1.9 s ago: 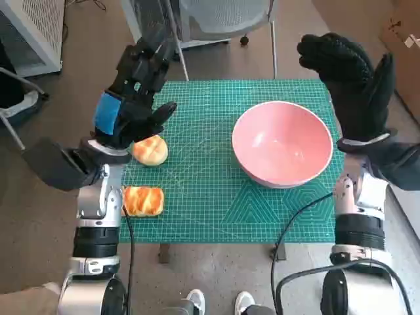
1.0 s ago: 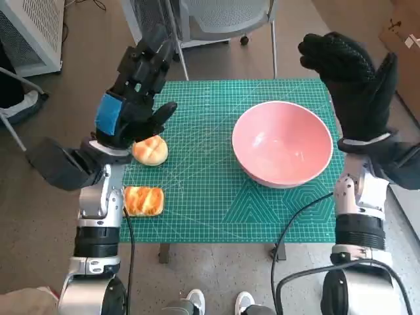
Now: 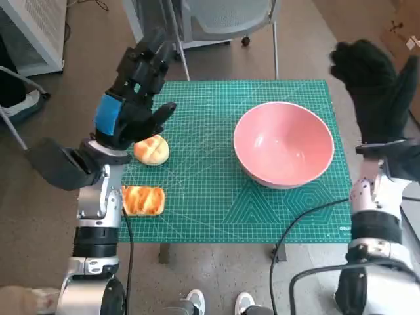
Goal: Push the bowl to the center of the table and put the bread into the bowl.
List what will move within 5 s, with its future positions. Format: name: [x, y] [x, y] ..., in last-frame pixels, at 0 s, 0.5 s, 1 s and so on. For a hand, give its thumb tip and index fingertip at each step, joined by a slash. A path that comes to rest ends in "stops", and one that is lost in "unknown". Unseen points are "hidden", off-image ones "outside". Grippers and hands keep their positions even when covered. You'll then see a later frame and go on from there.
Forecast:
pink bowl: [282, 145] [282, 145] [281, 145] [280, 144] [255, 148] [238, 152] [230, 154] stops
hand on the left: [174, 105]/[161, 29] [173, 105]/[160, 29] [171, 107]/[157, 31] [169, 109]/[154, 32] [163, 114]/[146, 37] [156, 117]/[139, 41] [154, 118]/[134, 44] [151, 120]/[128, 45] [146, 124]/[123, 46] [130, 160]/[124, 81] [123, 210]/[138, 143]
hand on the right: [414, 58]/[339, 46] [404, 75]/[362, 68] [384, 93]/[348, 90] [364, 111]/[333, 111] [334, 111]/[304, 112] [317, 102]/[287, 104] [308, 96]/[278, 99] [317, 80]/[283, 81] [371, 57]/[306, 42] [409, 58]/[317, 28] [408, 67]/[313, 36]

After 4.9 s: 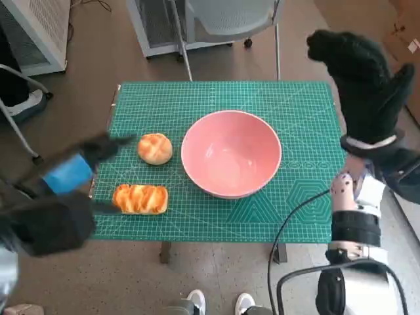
long ridged bread: [136, 201] [136, 201] [137, 199] [138, 196] [149, 186] [180, 158] [212, 139] [234, 138] [236, 145] [237, 151] [232, 158]
hand on the left: [120, 209]/[136, 137] [133, 212]/[145, 164] [143, 211]/[150, 177] [145, 207]/[149, 175] [153, 198]/[163, 168] [174, 173]/[200, 137] [199, 154]/[234, 117] [219, 152]/[252, 117] [220, 157]/[250, 122] [216, 161]/[242, 122] [188, 157]/[210, 107]
hand on the right: [409, 66]/[314, 35] [405, 68]/[312, 40] [399, 70]/[308, 44] [397, 74]/[305, 49] [399, 78]/[306, 53] [398, 79]/[305, 53] [398, 81]/[306, 55] [401, 85]/[309, 57] [403, 88]/[312, 59] stops

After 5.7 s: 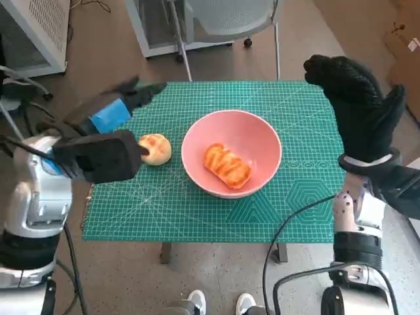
round bread bun: [150, 150] [150, 150] [150, 150] [150, 150] [152, 134] [167, 118] [211, 122] [237, 137] [235, 141] [240, 147] [242, 149]
hand on the left: [148, 152]/[165, 85] [148, 161]/[167, 109] [157, 163]/[171, 117] [153, 164]/[160, 132] [155, 149]/[163, 119] [164, 134]/[182, 101] [200, 139]/[231, 105] [225, 152]/[258, 124] [224, 156]/[254, 127] [223, 158]/[257, 114] [202, 127]/[220, 71]
hand on the right: [400, 87]/[310, 60] [399, 83]/[308, 56] [398, 83]/[308, 56] [407, 82]/[313, 55] [410, 81]/[314, 55] [412, 81]/[315, 54] [410, 82]/[314, 56] [411, 83]/[316, 56] [416, 85]/[321, 55] [416, 85]/[321, 56] [417, 74]/[327, 40]

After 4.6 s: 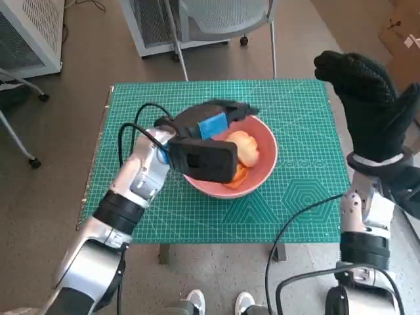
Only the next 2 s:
hand on the left: [222, 158]/[258, 111] [197, 120]/[211, 61] [172, 81]/[164, 11] [164, 80]/[154, 1] [161, 87]/[154, 0]
hand on the right: [415, 85]/[320, 56] [417, 71]/[329, 36] [419, 57]/[338, 16] [419, 46]/[333, 13] [418, 37]/[327, 13]

